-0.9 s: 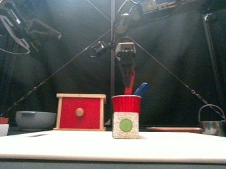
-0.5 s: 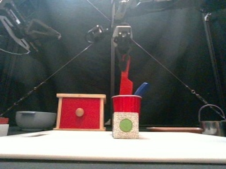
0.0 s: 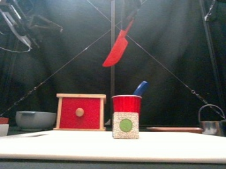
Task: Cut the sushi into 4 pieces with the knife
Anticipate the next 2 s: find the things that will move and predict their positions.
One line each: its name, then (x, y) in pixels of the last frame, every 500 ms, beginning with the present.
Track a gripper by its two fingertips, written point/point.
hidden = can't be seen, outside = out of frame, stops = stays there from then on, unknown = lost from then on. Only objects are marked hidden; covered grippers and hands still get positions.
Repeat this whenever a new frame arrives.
red plastic knife: (118, 46) (106, 32) (106, 35) (107, 37) (108, 40)
left gripper: (62, 28)/(61, 31) (60, 22)/(63, 31) (68, 26)/(68, 35) (76, 30)/(73, 39) (85, 34)/(78, 43)
right gripper: (123, 30)/(126, 30) (119, 15)/(121, 17) (123, 20)/(125, 23) (126, 26)/(128, 28) (130, 31)/(131, 34)

